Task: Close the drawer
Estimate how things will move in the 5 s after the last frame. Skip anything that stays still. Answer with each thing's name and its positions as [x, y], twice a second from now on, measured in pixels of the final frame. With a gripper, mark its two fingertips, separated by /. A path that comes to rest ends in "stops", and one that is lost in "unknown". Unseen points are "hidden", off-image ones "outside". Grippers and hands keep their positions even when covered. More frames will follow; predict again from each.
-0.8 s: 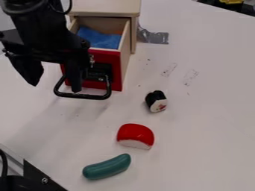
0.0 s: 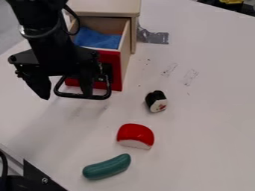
red wooden drawer with black handle: [97, 53] [97, 53] [97, 53] [100, 46] [102, 41] [103, 39] [105, 32] [106, 27] stops
black robot gripper: [47, 99]/[88, 98] [51, 97]/[88, 94] [55, 95]/[88, 89] [66, 76]/[99, 71] [68, 66]/[100, 62] [68, 60]/[100, 56] [75, 53]/[106, 49] [79, 48]/[110, 44] [80, 40]/[113, 36] [74, 29]/[111, 25] [63, 30]/[104, 26]

